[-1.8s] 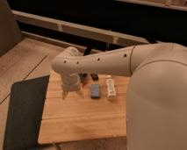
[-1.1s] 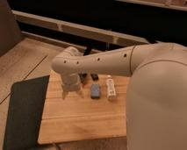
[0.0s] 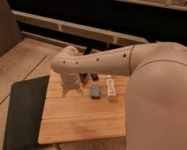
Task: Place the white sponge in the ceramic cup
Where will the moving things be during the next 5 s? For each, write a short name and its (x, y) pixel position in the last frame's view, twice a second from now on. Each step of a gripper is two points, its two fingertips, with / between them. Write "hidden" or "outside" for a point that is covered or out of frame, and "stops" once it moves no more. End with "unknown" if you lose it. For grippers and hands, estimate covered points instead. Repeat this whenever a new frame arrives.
robot's right gripper: (64, 96)/(82, 93) (63, 79)/(80, 73) (64, 78)/(81, 72) (76, 80)/(93, 78) (83, 78)/(98, 76) (83, 78)/(98, 77) (91, 87)/(106, 86) (89, 83)/(103, 83) (88, 85)/(102, 84) (88, 87)/(101, 86) (89, 88)/(102, 88)

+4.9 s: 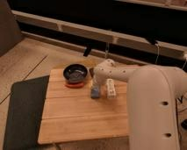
grey-blue sponge: (95, 91) (95, 91) (95, 91) (99, 83) (102, 76) (102, 75) (102, 70) (105, 63) (109, 56) (110, 55) (110, 56)
robot's right gripper: (89, 88)/(102, 87) (90, 89)/(100, 88) (94, 88)/(96, 87) (99, 81)/(100, 81) (103, 71)/(104, 71) (102, 71)/(103, 71) (102, 64)/(104, 64) (106, 56)/(107, 56) (111, 51)/(112, 51) stops

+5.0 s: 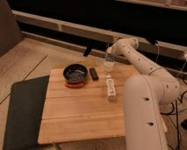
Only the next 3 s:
grey-blue sponge: (110, 56) (109, 57) (109, 58) (109, 58) (109, 59) (110, 61) (110, 62)
robot's right gripper: (111, 52)/(112, 52) (110, 54)/(111, 54) (110, 54)/(111, 54) (109, 54)/(110, 54) (109, 55)/(110, 55) (106, 57)/(116, 57) (105, 57)/(117, 57)

